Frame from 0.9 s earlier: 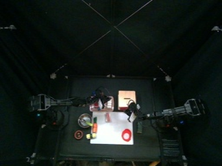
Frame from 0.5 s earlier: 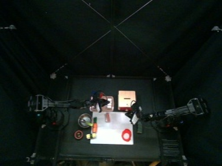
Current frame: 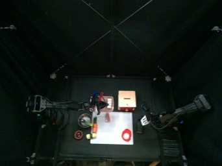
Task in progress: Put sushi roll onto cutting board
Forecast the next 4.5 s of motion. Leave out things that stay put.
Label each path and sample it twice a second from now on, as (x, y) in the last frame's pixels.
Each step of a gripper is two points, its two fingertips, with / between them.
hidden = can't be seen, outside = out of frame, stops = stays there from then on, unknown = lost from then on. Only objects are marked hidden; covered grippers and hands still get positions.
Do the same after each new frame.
dark green sushi roll: (140, 127) (140, 127) (140, 127) (140, 127) (140, 127) (137, 124) (131, 121) (123, 119) (118, 119) (116, 119)
robot's left gripper: (108, 105)/(108, 107) (108, 105)/(108, 108) (107, 106)/(108, 108) (107, 106)/(108, 108) (107, 106)/(107, 108) (106, 106)/(106, 108) (100, 107)/(101, 109) (97, 107)/(98, 109) stops
robot's right gripper: (135, 121)/(135, 121) (139, 124)/(142, 123) (137, 127)/(144, 124) (135, 129)/(142, 126) (135, 128)/(141, 126) (134, 126)/(139, 124) (127, 120)/(132, 119) (119, 120)/(125, 118) (114, 119)/(120, 118) (112, 120)/(118, 118)

